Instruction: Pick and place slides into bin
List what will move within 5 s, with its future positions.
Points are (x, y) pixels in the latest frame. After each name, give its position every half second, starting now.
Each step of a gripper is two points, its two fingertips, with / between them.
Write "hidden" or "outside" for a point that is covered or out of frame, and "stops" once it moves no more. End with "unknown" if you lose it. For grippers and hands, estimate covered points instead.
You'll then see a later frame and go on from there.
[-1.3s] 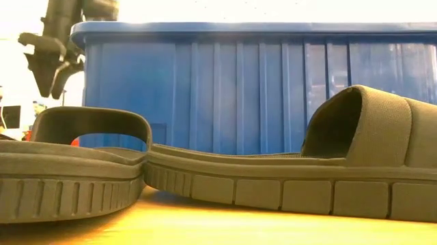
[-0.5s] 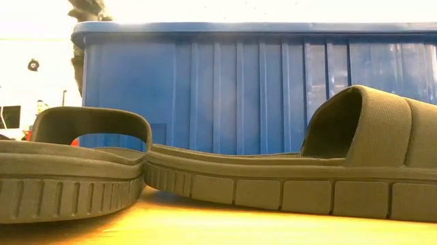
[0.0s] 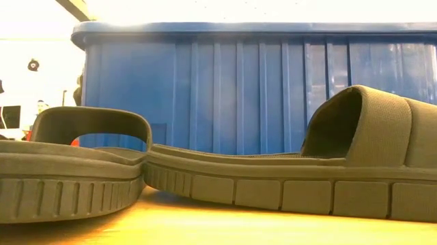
light green slide: hidden hidden hidden hidden hidden hidden (52, 139) (48, 137) (48, 135) (61, 129) (72, 110)
left gripper: (89, 126)/(119, 126) (90, 131)/(119, 131) (91, 136)/(119, 136) (92, 139)/(118, 139) (91, 138)/(109, 138) (87, 137)/(99, 137) (79, 134)/(88, 134) (69, 128)/(78, 128) (59, 114)/(67, 116) (66, 88)/(70, 88) (69, 77)/(73, 77)

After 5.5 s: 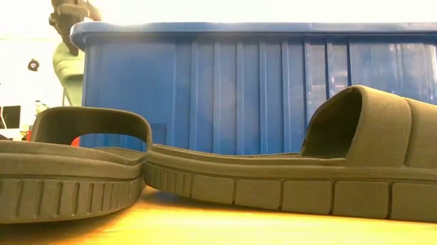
light green slide: (79, 85) (87, 34) (115, 19) (152, 25) (186, 38) hidden hidden hidden hidden hidden hidden
dark olive slide: (68, 167) (68, 167) (68, 167) (68, 167) (68, 167) (68, 167) (67, 168) (62, 171) stops
left gripper: (73, 55)/(77, 55) (81, 17)/(85, 16) outside outside (157, 22)/(176, 16) (165, 42)/(193, 40) (175, 63)/(198, 62) (179, 74)/(201, 74) (181, 79)/(201, 79) (179, 83)/(199, 83) (178, 83)/(199, 83)

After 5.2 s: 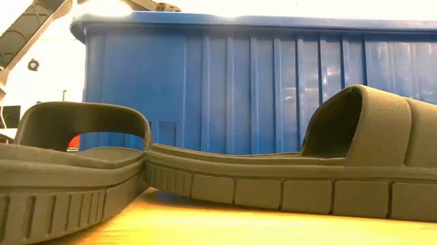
left gripper: (179, 80)/(199, 80) (180, 80)/(201, 80) (174, 92)/(195, 92) (164, 95)/(184, 95) (167, 94)/(188, 94) (167, 88)/(188, 88) outside outside outside outside outside

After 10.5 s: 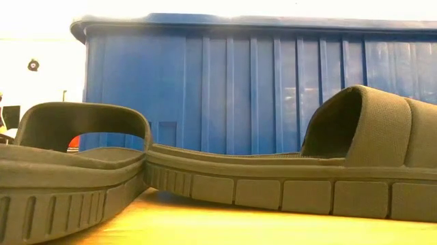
pink slide: hidden hidden (209, 4) (190, 15) hidden hidden hidden hidden hidden hidden hidden
blue plastic bin: (266, 96) (266, 96) (266, 96) (266, 96) (258, 97) (255, 97) stops
right gripper: outside outside outside (199, 20)/(208, 22) (176, 57)/(185, 57) (167, 80)/(177, 80) (167, 95)/(179, 95) (167, 97)/(182, 97) (165, 94)/(185, 94) (164, 94)/(188, 94) (166, 102)/(190, 102)

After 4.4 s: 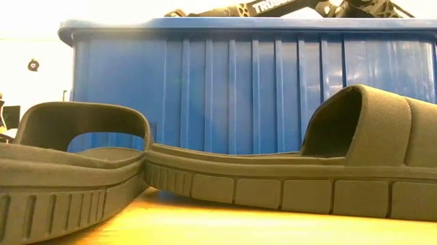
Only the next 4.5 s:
blue plastic bin: (255, 97) (253, 98) (251, 98) (250, 98) (249, 98) (249, 99) (247, 99) stops
right gripper: (164, 92)/(188, 92) (166, 100)/(189, 100) (167, 109)/(191, 109) (172, 115)/(195, 115) (176, 120)/(198, 120) (181, 126)/(201, 126) (184, 126)/(204, 126) (187, 126)/(207, 126) (181, 111)/(201, 112) (169, 80)/(189, 83)

